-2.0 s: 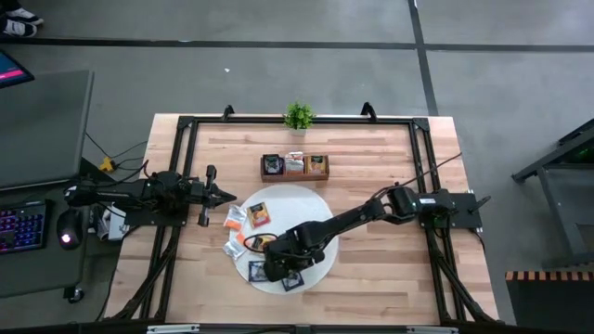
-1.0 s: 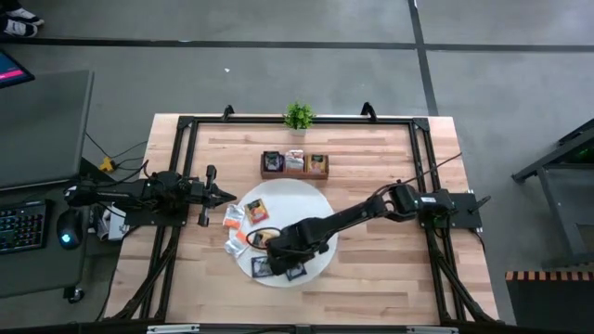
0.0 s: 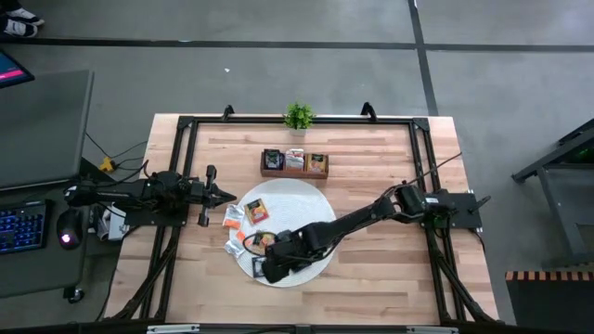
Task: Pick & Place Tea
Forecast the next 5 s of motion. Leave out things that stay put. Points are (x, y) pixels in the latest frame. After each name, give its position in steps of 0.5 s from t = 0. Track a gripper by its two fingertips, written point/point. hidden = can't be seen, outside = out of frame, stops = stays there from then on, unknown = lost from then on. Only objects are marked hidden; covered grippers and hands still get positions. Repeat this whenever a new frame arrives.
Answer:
black tea packet: (264, 266) (266, 266) (269, 266) (279, 264) (290, 262) (290, 262) (290, 262) (286, 262) stops
yellow and red tea packet: (264, 239) (266, 240) (269, 240) (274, 240) (278, 239) (278, 239) (278, 239) (274, 240) stops
white and orange tea packet: (233, 217) (234, 219) (234, 220) (237, 225) (239, 230) (239, 230) (239, 230) (235, 231) stops
white and orange tea packet: (238, 244) (239, 245) (241, 246) (248, 250) (254, 253) (254, 253) (254, 253) (249, 254) stops
robot's right gripper: (281, 274)/(289, 270) (289, 271)/(298, 266) (297, 267)/(306, 262) (313, 249)/(321, 244) (319, 245)/(327, 240) (329, 233)/(338, 228) (324, 236)/(335, 230) (318, 239)/(330, 234) (315, 240)/(326, 234) (317, 240)/(324, 236) (320, 239)/(320, 239)

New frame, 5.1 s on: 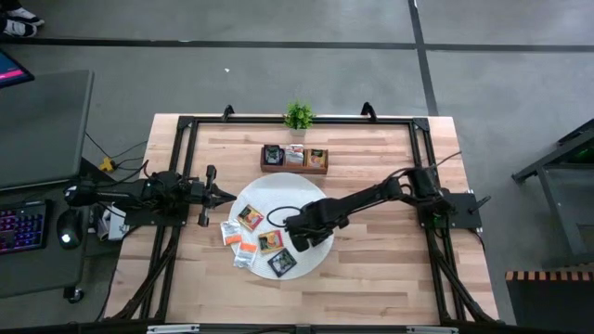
robot's right gripper: (319, 238)/(320, 238) (308, 229)/(308, 229) (287, 207)/(287, 207) (273, 168)/(273, 168) (269, 161)/(269, 161) (272, 160)/(272, 160) (274, 156)/(274, 156) stops

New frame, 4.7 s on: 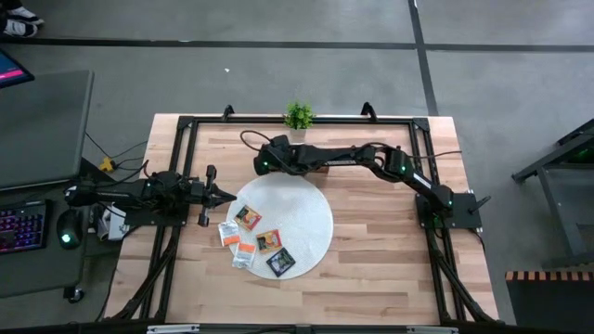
robot's right gripper: (276, 155)/(276, 155) (273, 158)/(277, 157) (270, 160)/(278, 157) (266, 160)/(274, 157) (267, 165)/(275, 162) (269, 179)/(277, 175) (267, 210)/(271, 202) (273, 242)/(270, 232) (268, 246)/(264, 231) (264, 250)/(261, 236) (266, 251)/(262, 237)

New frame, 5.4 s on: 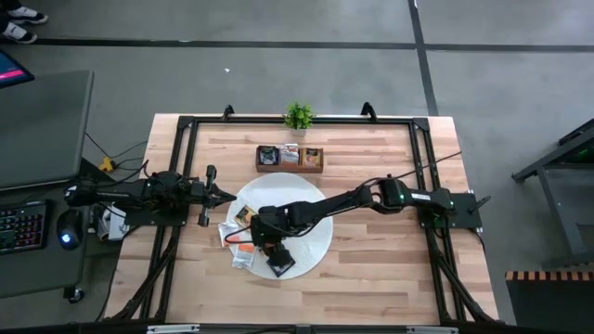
robot's right gripper: (265, 251)/(262, 237) (264, 255)/(260, 238) (265, 255)/(261, 237) (265, 253)/(262, 237) (264, 247)/(262, 240) (261, 240)/(261, 240) (256, 229)/(256, 229) (273, 197)/(273, 197) (292, 182)/(292, 182) (306, 165)/(306, 165) (309, 152)/(309, 152)

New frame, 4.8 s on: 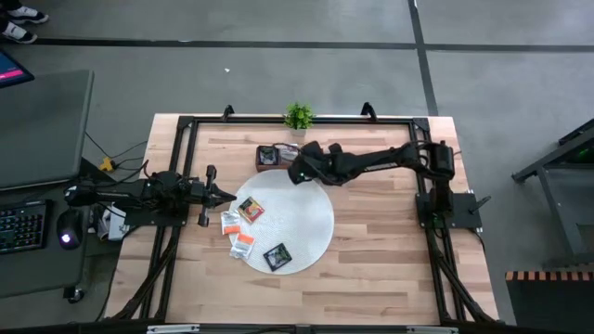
robot's right gripper: (308, 156)/(308, 156) (309, 151)/(309, 151) (308, 154)/(308, 154) (307, 153)/(309, 151) (306, 152)/(312, 149) (303, 150)/(309, 147) (303, 147)/(310, 145) (303, 146)/(310, 143) (300, 164)/(301, 163) (276, 203)/(276, 203) (257, 211)/(259, 208)

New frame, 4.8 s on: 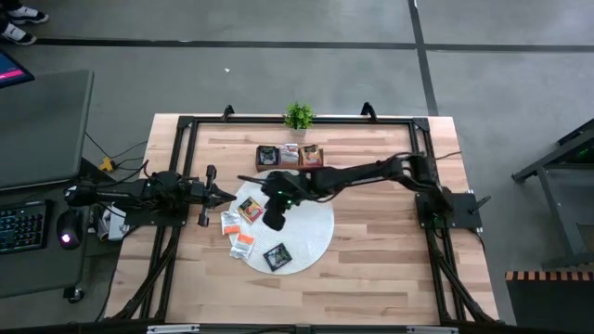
robot's right gripper: (265, 208)/(266, 206) (247, 217)/(251, 209) (249, 216)/(257, 202) (244, 217)/(252, 203) (244, 215)/(252, 201) (245, 215)/(254, 201) (246, 218)/(255, 205) (249, 215)/(255, 208) (252, 212)/(252, 211) (252, 202)/(252, 202) (266, 204)/(266, 204)

